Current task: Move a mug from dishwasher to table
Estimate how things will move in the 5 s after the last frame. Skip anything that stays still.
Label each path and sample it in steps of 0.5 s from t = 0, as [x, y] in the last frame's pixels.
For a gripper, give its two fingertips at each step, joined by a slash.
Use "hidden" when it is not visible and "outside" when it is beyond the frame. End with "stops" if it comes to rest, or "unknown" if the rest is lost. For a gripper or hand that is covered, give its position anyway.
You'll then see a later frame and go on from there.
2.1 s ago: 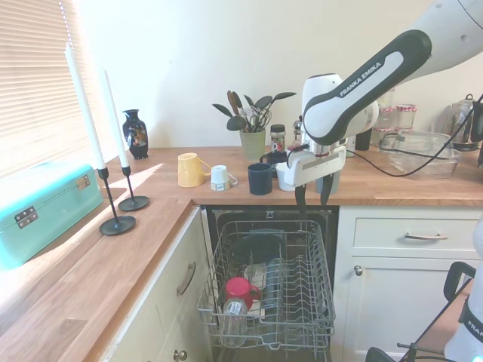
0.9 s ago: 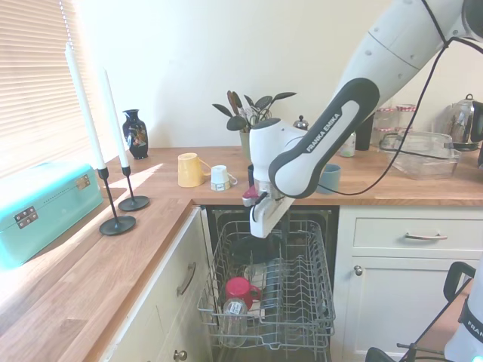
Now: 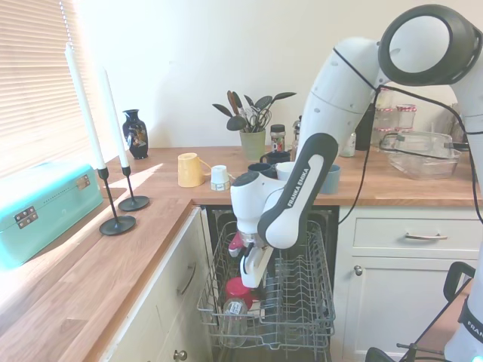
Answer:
gripper: [272, 276]/[264, 298] [265, 279]/[259, 302] [264, 273]/[259, 294] [258, 281]/[255, 301] [254, 288]/[251, 310] [254, 292]/[251, 312] [252, 289]/[249, 308] [252, 294]/[250, 312] [253, 297]/[252, 309] [253, 300]/[253, 303] [253, 297]/[253, 300]

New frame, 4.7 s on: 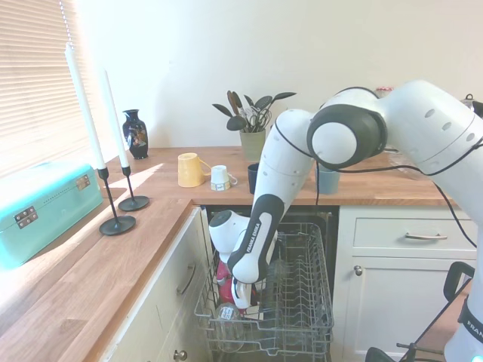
red mug: [233, 295] [232, 284] [231, 268] [228, 233] [224, 210] [226, 196] [230, 191] [234, 188] stops
gripper: [254, 299]/[254, 303] [252, 292]/[251, 295] [253, 276]/[252, 279] [248, 240]/[247, 242] [239, 218]/[238, 220] [240, 204]/[238, 206] [244, 196]/[242, 198] [245, 197]/[243, 198] [247, 196]/[245, 197] [244, 199]/[242, 201] [243, 199]/[241, 200]

